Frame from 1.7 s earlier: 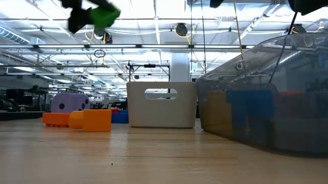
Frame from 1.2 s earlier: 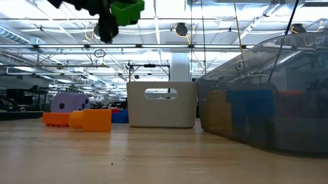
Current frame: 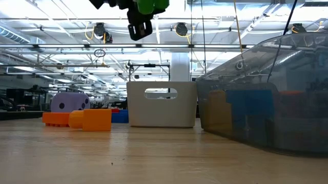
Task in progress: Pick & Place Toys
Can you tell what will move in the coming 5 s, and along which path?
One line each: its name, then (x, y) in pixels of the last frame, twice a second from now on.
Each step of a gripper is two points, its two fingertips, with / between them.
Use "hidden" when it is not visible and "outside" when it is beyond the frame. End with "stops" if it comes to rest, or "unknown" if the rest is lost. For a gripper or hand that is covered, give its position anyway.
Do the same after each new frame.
green toy block: (153, 2) (153, 1) (153, 0) (153, 0) (163, 3) (210, 25) (227, 54) (219, 64) (220, 66) (223, 74) (224, 84)
robot's left gripper: (161, 9)/outside (163, 5)/outside (163, 5)/outside (163, 6)/outside outside outside outside outside outside stops
robot's right gripper: outside outside outside outside outside (215, 8)/(208, 12) (245, 52)/(238, 55) (224, 56)/(220, 61) (229, 51)/(226, 57) (228, 59)/(226, 65) (222, 58)/(219, 66)

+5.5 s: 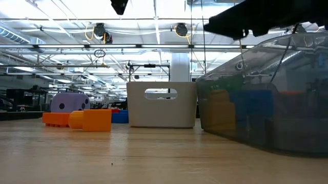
robot's left gripper: outside outside outside outside outside outside outside (105, 2)/outside (106, 2)/outside (112, 9)/outside (118, 14)/(115, 1)
robot's right gripper: (210, 21)/(205, 28) (208, 10)/(203, 17) (208, 9)/(203, 17) (208, 11)/(203, 18) (208, 10)/(203, 18) (208, 10)/(204, 18) (208, 10)/(203, 18) outside/(203, 9) outside (187, 13)/(189, 19) (213, 64)/(213, 64)

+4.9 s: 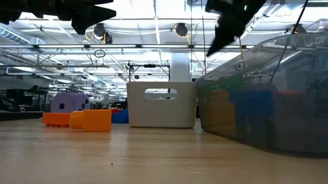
small white card box: hidden hidden hidden hidden hidden hidden hidden hidden hidden (188, 70) (173, 82)
robot's left gripper: (117, 12)/outside (124, 25)/(123, 15) (127, 30)/(124, 18) (127, 30)/(124, 19) (126, 31)/(124, 20) (127, 33)/(125, 23) (127, 33)/(125, 22) (127, 33)/(125, 22) (127, 33)/(125, 22) (131, 31)/(127, 20) (130, 37)/(128, 28)
robot's right gripper: (207, 56)/(208, 55) (221, 79)/(220, 80) (233, 96)/(226, 97) (251, 110)/(241, 109) (259, 120)/(247, 117) (257, 122)/(247, 119) (255, 121)/(246, 118) (241, 106)/(234, 103) (218, 79)/(215, 80) (194, 73)/(193, 73) (180, 83)/(178, 83)

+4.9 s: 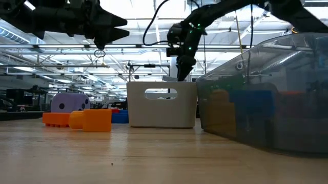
small white card box: (174, 80) (168, 90) (164, 88) (162, 78) (154, 72) (151, 54) (147, 51) (145, 49) (145, 45) (150, 58) (156, 82)
robot's left gripper: (130, 34)/(127, 23) (131, 41)/(128, 31) (130, 42)/(126, 32) (131, 50)/(131, 45) (136, 61)/(141, 53) (139, 55)/(143, 47) (141, 50)/(144, 40) (143, 46)/(145, 42) (143, 41)/(144, 38) (149, 45)/(151, 43) (159, 78)/(160, 78)
robot's right gripper: (181, 82)/(180, 81) (176, 91)/(175, 90) (172, 89)/(172, 88) (169, 80)/(168, 79) (163, 77)/(160, 72) (158, 59)/(158, 55) (153, 55)/(152, 50) (152, 55)/(152, 49) (160, 47)/(159, 41) (185, 35)/(186, 38) (185, 38)/(188, 47)

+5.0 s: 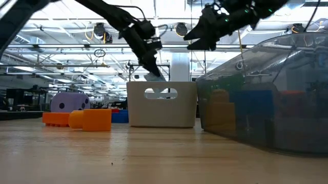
small white card box: (156, 82) (162, 91) hidden hidden hidden hidden hidden hidden hidden hidden hidden
robot's left gripper: (159, 76)/(160, 76) (167, 87)/(167, 87) (164, 96)/(164, 96) (165, 97)/(165, 97) (165, 92)/(165, 92) (157, 61)/(157, 59) (145, 66)/(143, 61) (127, 79)/(127, 73) (102, 76)/(102, 72) (81, 82)/(77, 79) (83, 101)/(78, 103)
robot's right gripper: (184, 39)/(188, 48) (188, 39)/(188, 51) (190, 52)/(191, 60) (190, 54)/(192, 61) (190, 54)/(192, 62) (190, 55)/(192, 62) (190, 55)/(192, 62) (190, 54)/(192, 61) (189, 50)/(191, 59) stops

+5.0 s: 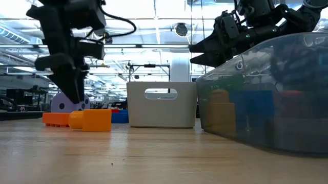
robot's left gripper: (83, 102)/(78, 104) (93, 104)/(88, 105) (95, 111)/(86, 113) (94, 120)/(86, 123) (92, 121)/(87, 122) (106, 95)/(101, 93) (122, 63)/(121, 61) (112, 88)/(110, 86) (112, 102)/(106, 103) (113, 113)/(107, 115) (114, 115)/(107, 117)
robot's right gripper: (191, 49)/(191, 60) (192, 53)/(192, 63) (192, 54)/(193, 64) (192, 54)/(193, 64) (192, 54)/(193, 64) (190, 43)/(190, 53) (183, 29)/(186, 29) (184, 35)/(187, 37) (185, 38)/(187, 39) (186, 43)/(188, 44) (186, 44)/(188, 46)

